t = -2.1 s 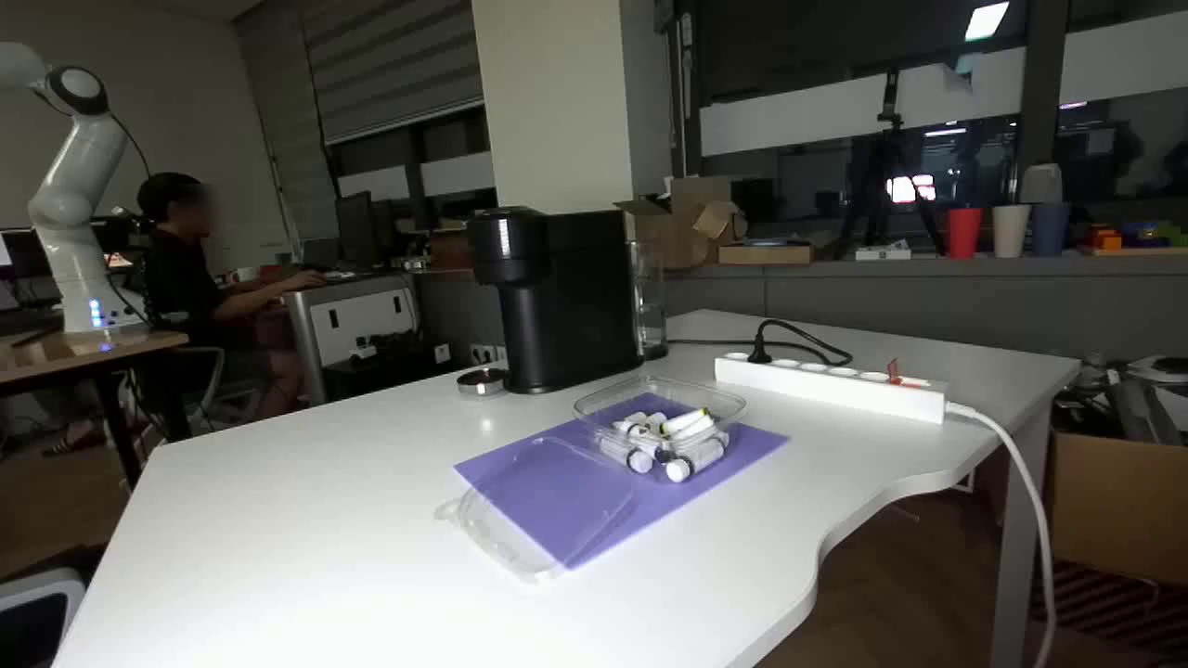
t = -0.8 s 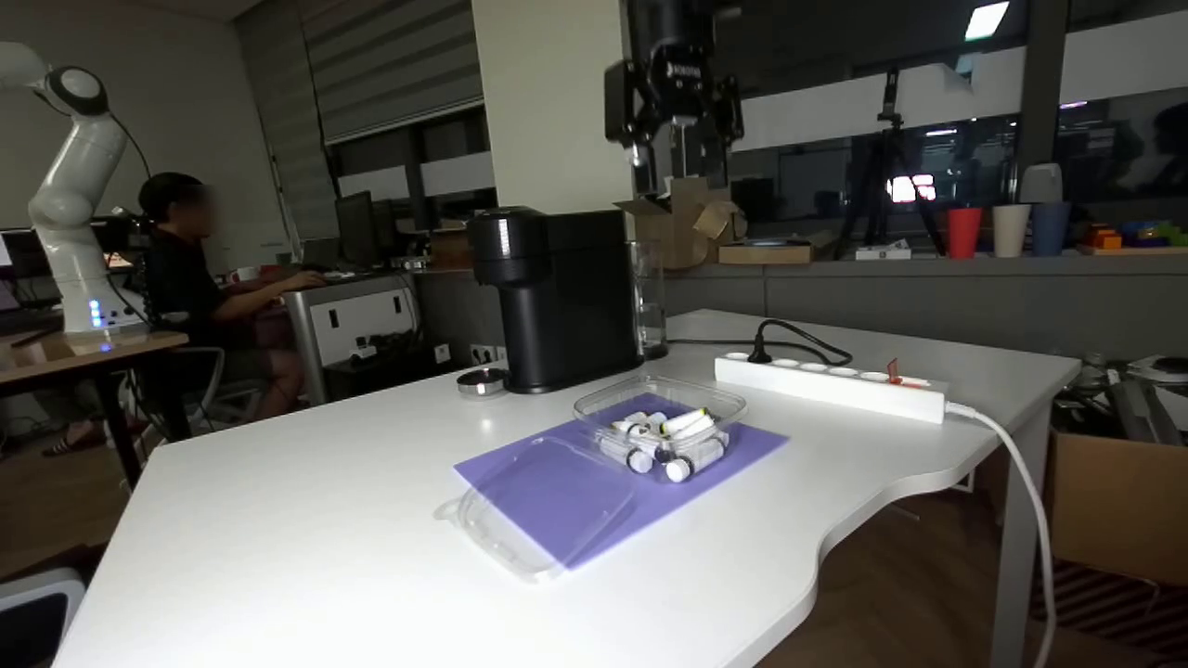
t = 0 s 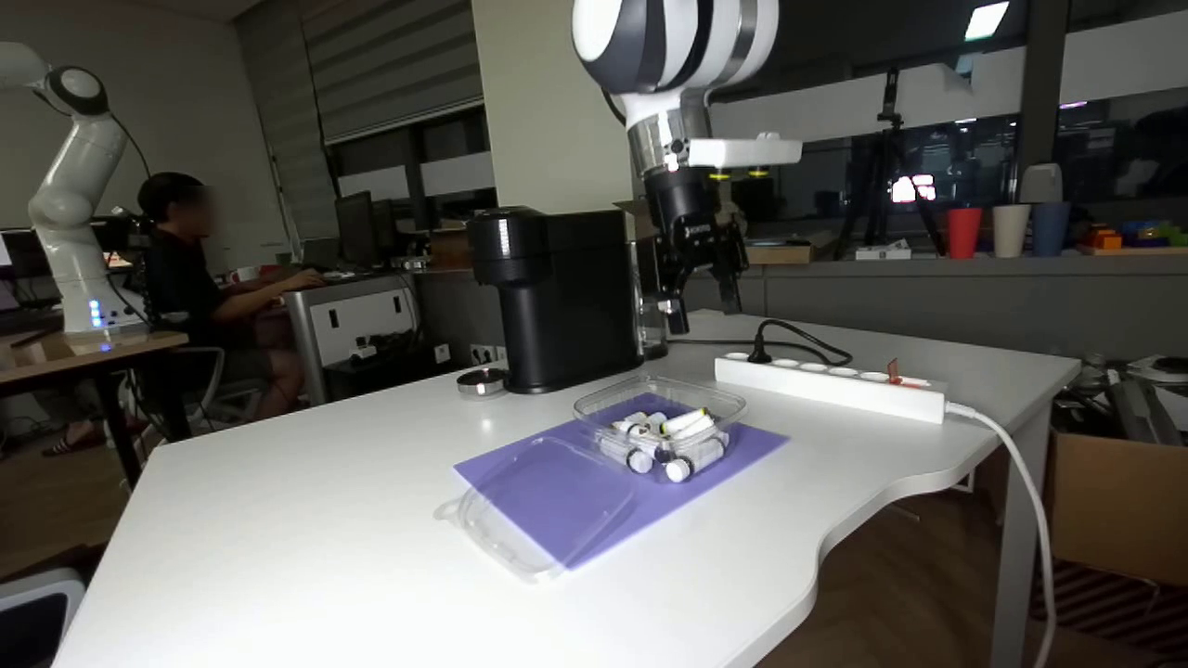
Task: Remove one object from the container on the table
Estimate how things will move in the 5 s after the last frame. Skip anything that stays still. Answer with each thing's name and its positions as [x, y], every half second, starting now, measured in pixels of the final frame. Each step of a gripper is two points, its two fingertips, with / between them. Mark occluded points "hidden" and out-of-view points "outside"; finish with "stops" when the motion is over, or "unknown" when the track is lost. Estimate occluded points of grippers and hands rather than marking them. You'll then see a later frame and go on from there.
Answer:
gripper: [730, 314]/[683, 333] [741, 338]/[691, 362] [718, 348]/[669, 372] [686, 380]/[637, 406] [684, 408]/[638, 437] [673, 417]/[643, 436] [666, 412]/[661, 415] [689, 381]/[677, 387] [677, 394]/[628, 402] [677, 401]/[607, 404] [681, 405]/[609, 405]

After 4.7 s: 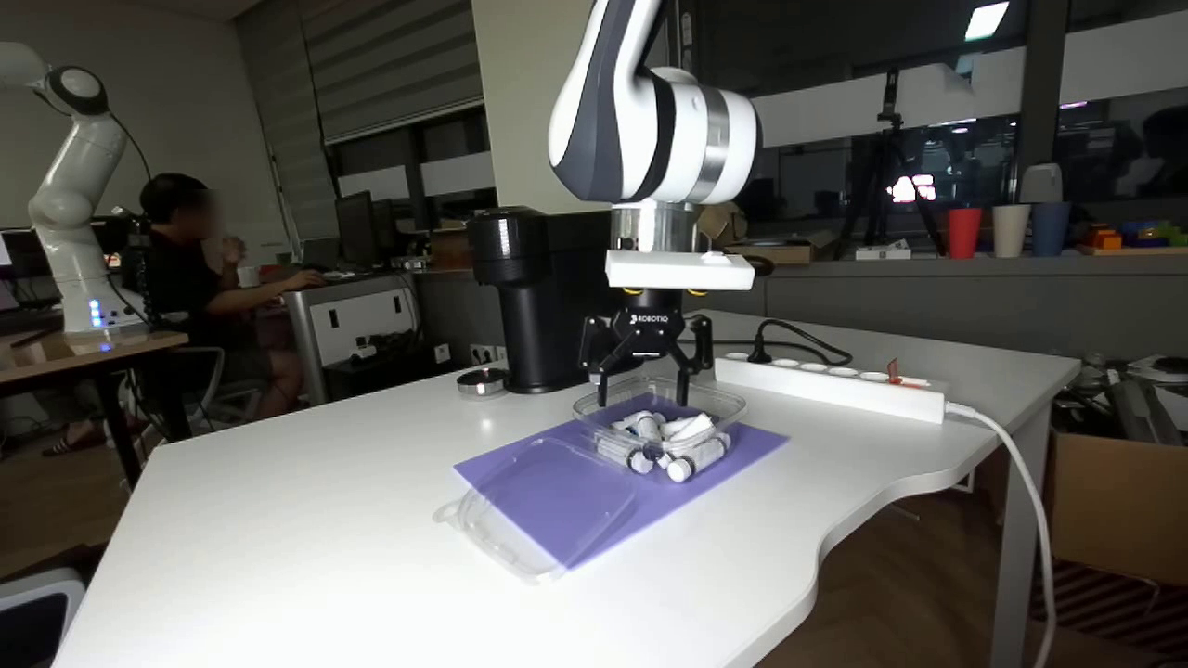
white glue stick: [650, 432] [649, 432] [644, 432] [671, 390] [698, 347] [730, 327] [748, 352] [729, 371] [712, 357] [697, 340] [675, 371]
gripper: [679, 403]/[607, 405] [687, 414]/[613, 413] [684, 434]/[633, 434] [674, 433]/[650, 433] [675, 355]/[653, 353] [750, 324]/[730, 326] [757, 362]/[742, 368] [729, 377]/[720, 384] [722, 356]/[714, 365] [699, 335]/[691, 344] [675, 378]/[664, 386]

